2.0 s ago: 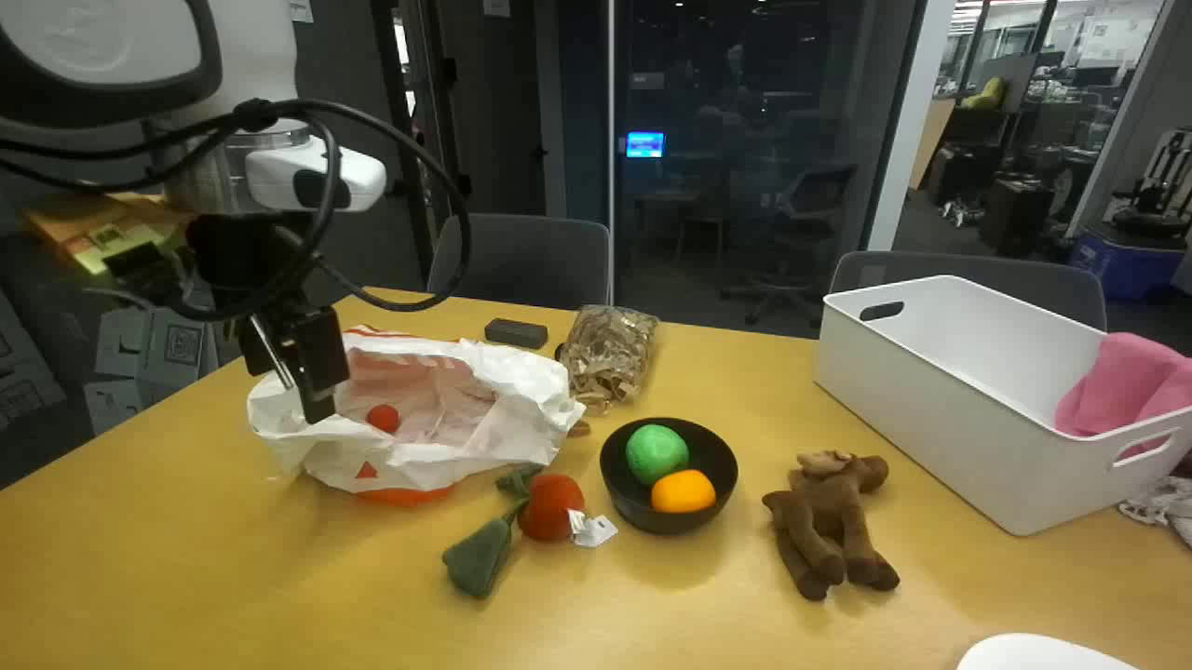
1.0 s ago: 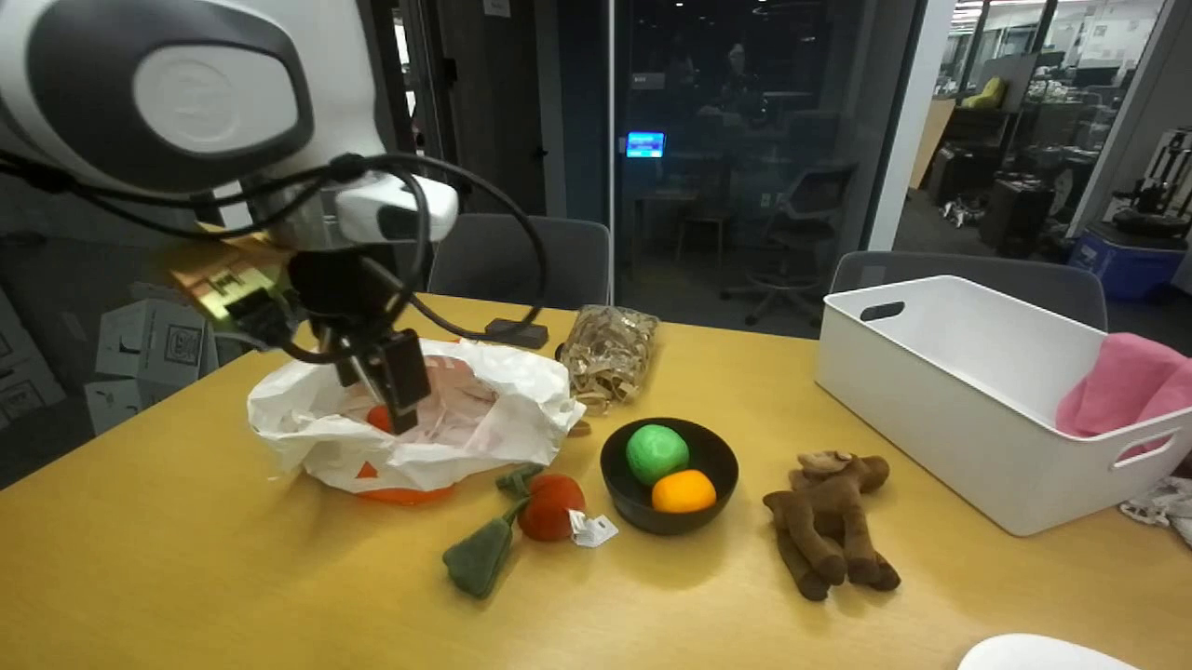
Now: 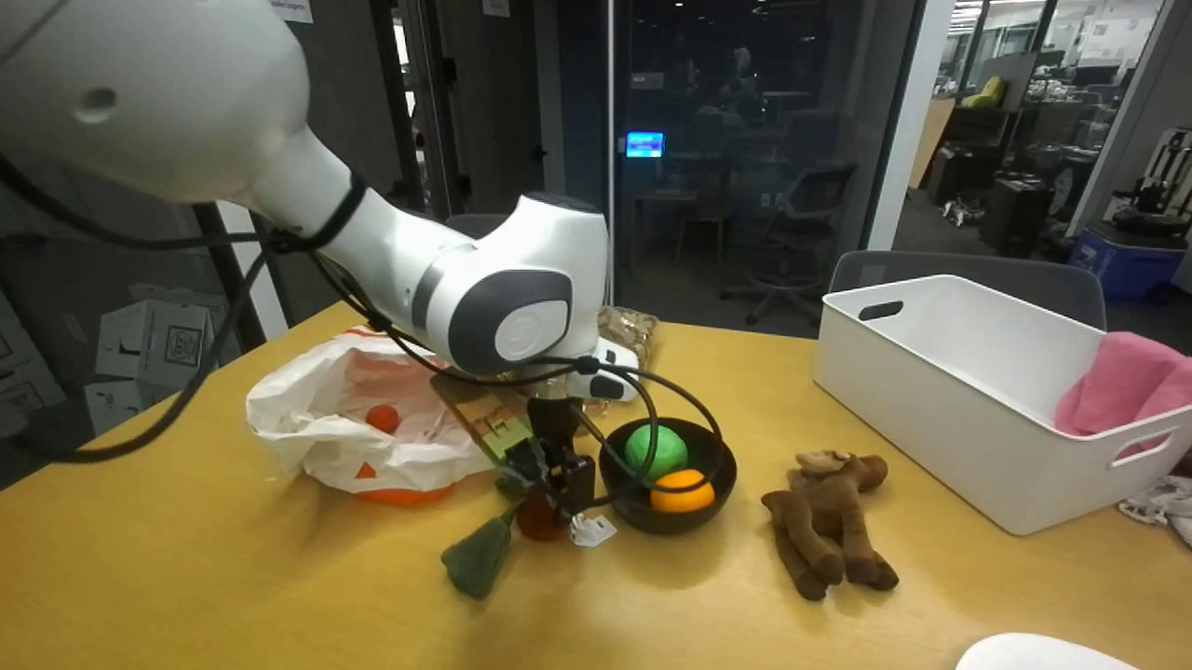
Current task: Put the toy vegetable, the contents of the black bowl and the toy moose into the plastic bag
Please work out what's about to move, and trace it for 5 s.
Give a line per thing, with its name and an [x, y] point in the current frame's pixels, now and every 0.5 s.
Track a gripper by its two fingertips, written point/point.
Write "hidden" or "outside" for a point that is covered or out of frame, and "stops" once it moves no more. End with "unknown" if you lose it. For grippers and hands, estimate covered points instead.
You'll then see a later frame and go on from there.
red plush vegetable with green leaves: [520, 527] [521, 525] [530, 512] [454, 460] [401, 451] [389, 443] [397, 428] [401, 430] [396, 420] [408, 424] [408, 424]
gripper: [561, 523]/[520, 477] [571, 529]/[542, 498] [568, 503]/[558, 491] [501, 438]/[492, 431] [413, 419]/[402, 414] [420, 412]/[407, 413] [414, 392]/[402, 395] [430, 403]/[418, 406] [423, 384]/[389, 389] [451, 367]/[393, 371] [498, 327]/[440, 322]

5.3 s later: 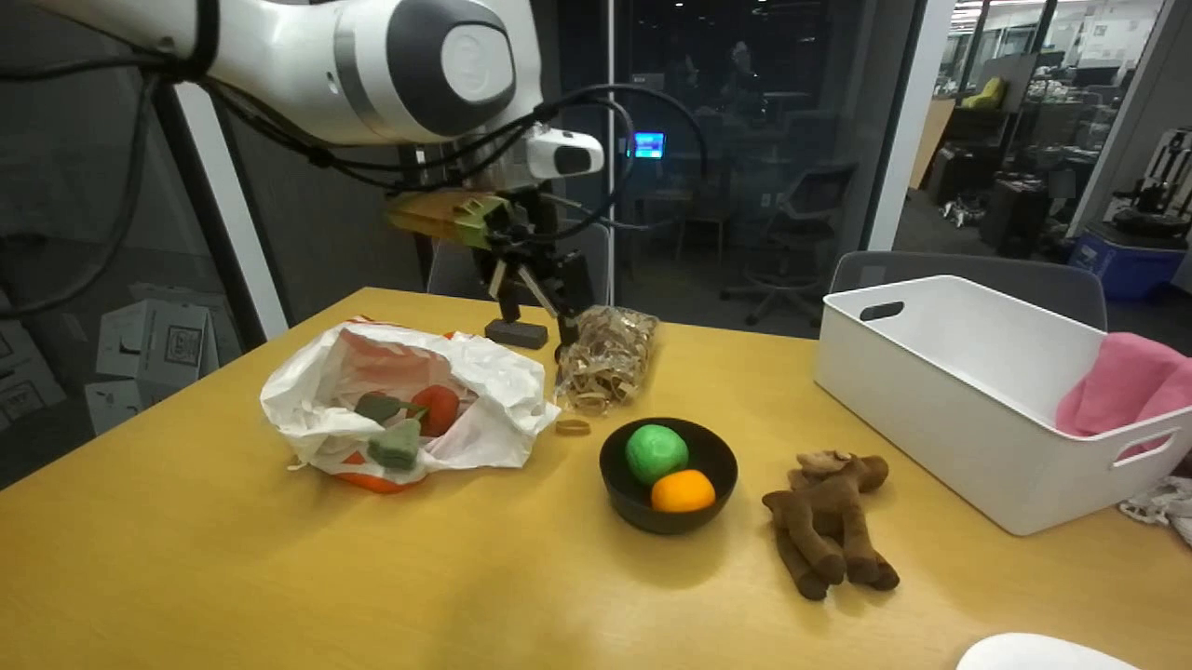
green toy fruit: [656, 454] [656, 454] [656, 454] [656, 454] [658, 456] [658, 445] [621, 403] [467, 384] [367, 415] [367, 403] [367, 391]
gripper: [569, 340]/[514, 322] [645, 391]/[601, 352] [667, 437]/[629, 395] [681, 460]/[644, 417] [676, 473]/[644, 428] [673, 468]/[649, 433] [643, 403]/[614, 375] [481, 383]/[449, 361] [386, 414]/[343, 399] [365, 406]/[313, 404] [387, 371]/[337, 384]

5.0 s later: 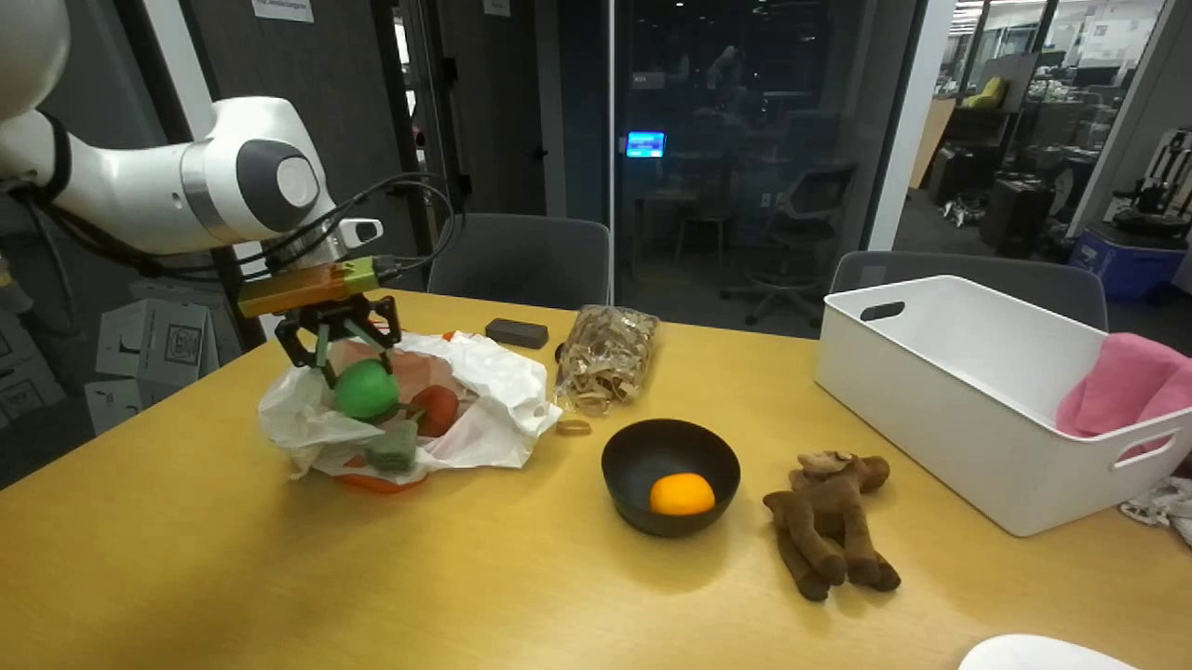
green toy fruit: [367, 391] [379, 373] [413, 380] stops
gripper: [387, 371]/[337, 384] [396, 351]/[350, 366] [429, 334]/[371, 350] [475, 299]/[416, 308] [592, 325]/[532, 313] [651, 396]/[604, 357] [664, 445]/[630, 396] [676, 489]/[648, 434] [676, 506]/[651, 451] [685, 507]/[660, 453] [691, 520]/[669, 470]

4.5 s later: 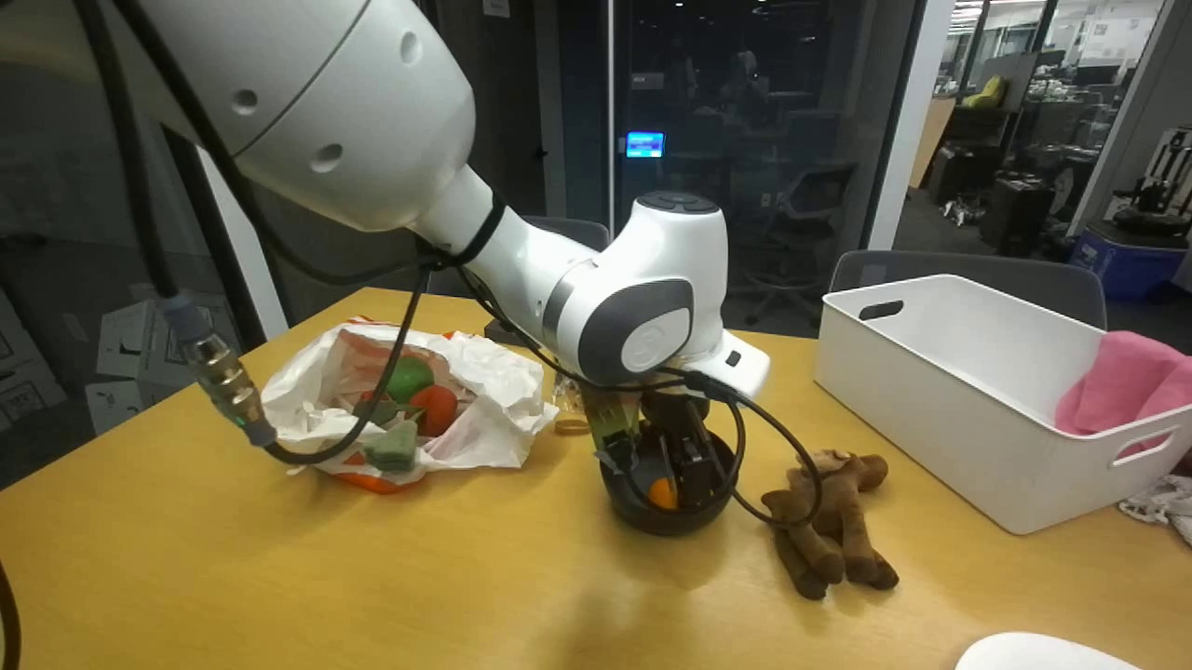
orange toy fruit: [680, 495] [682, 494] [685, 478] [633, 428] [562, 400] [462, 404] [392, 405] [397, 390] [397, 384] [396, 394] [395, 395]
gripper: [686, 508]/[661, 454] [691, 520]/[669, 471] [691, 501]/[674, 466] [660, 450]/[644, 418] [554, 396]/[535, 370] [445, 404]/[419, 385] [408, 404]/[374, 392] [425, 386]/[389, 381] [415, 365]/[372, 358] [448, 366]/[397, 352] [474, 326]/[426, 302]

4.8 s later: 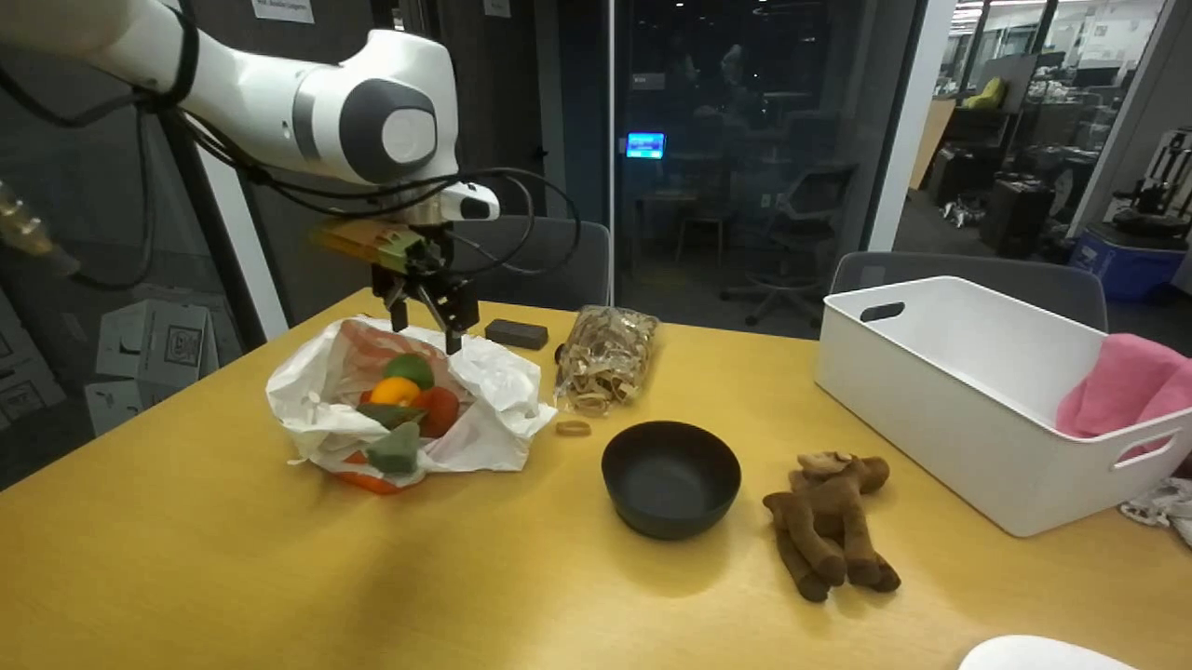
gripper: [455, 350]/[404, 329] [538, 324]/[494, 292] [679, 388]/[641, 333] [757, 445]/[727, 379] [799, 496]/[779, 426] [795, 520]/[785, 450] [781, 529]/[779, 462] [772, 537]/[770, 471] [815, 559]/[807, 491] [825, 559]/[819, 523] [829, 553]/[822, 511]

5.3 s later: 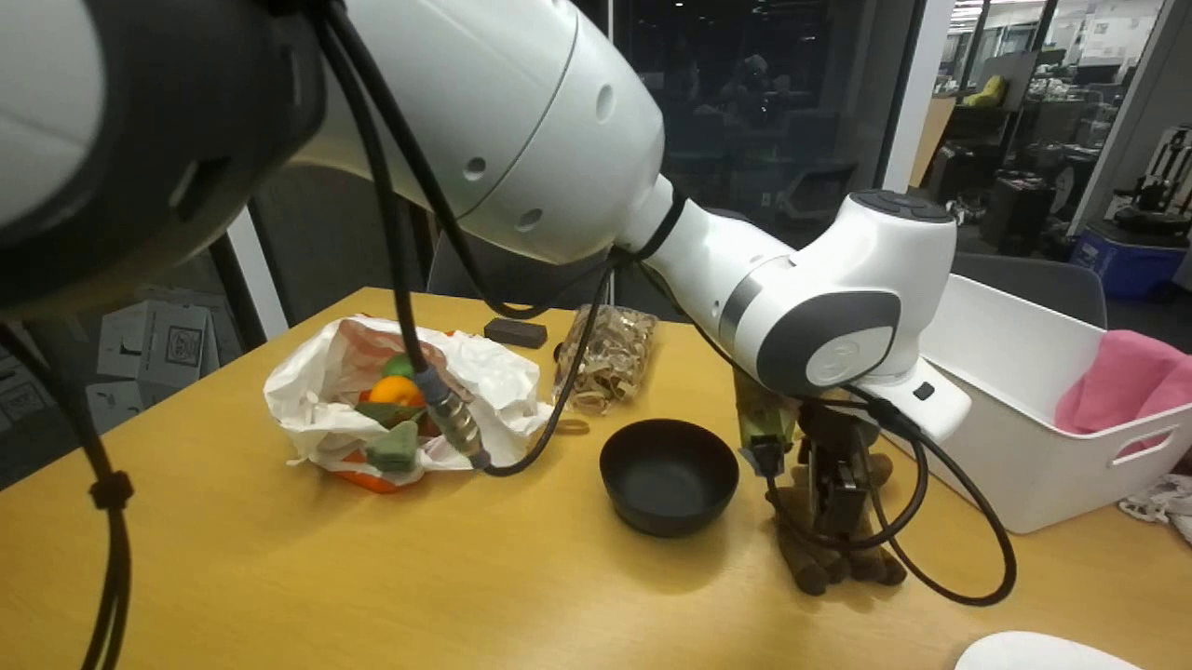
red plush vegetable with green leaves: [408, 428] [408, 428] [408, 428] [408, 428] [408, 428] hidden hidden [408, 428] [408, 426] [410, 413] [397, 393]
green toy fruit: [408, 376] [408, 376] [408, 376] [408, 376] [408, 376] [408, 376] [408, 376] hidden [407, 375] [403, 367] [391, 356]
brown plush moose: [834, 517] [834, 517] [839, 514] [844, 501] [771, 409] [632, 389] [462, 429] [398, 464] [398, 437] [407, 406] [391, 391]
white and orange plastic bag: [406, 402] [406, 402] [406, 402] [406, 402] [406, 402] [406, 402] [406, 402] [406, 402] [406, 401] [409, 391] [397, 376]
gripper: [824, 535]/[808, 472] [825, 543]/[805, 481] [826, 539]/[815, 506] [836, 502]/[834, 496] [799, 390]/[797, 385] [607, 344]/[604, 340] [443, 401]/[441, 397] [394, 451]/[390, 449] [393, 425]/[389, 425] [403, 398]/[399, 398] [382, 375]/[378, 376]

